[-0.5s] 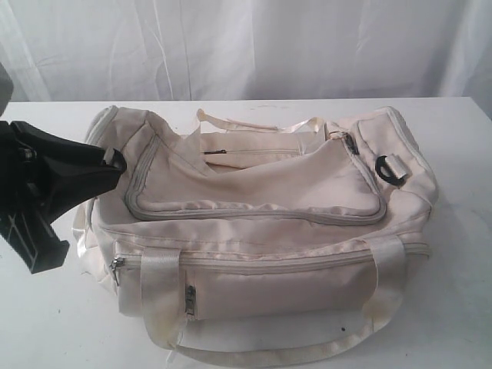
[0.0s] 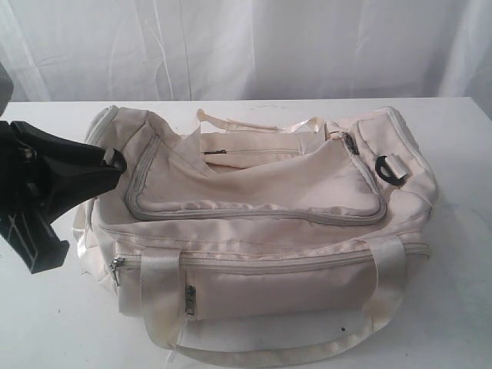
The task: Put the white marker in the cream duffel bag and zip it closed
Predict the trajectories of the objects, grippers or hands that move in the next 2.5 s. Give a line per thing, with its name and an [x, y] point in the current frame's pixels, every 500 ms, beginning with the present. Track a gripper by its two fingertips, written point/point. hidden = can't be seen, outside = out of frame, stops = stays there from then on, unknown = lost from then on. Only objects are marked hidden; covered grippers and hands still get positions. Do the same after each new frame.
robot's left gripper: [21, 87]/[50, 103] outside/[4, 89] outside outside outside outside

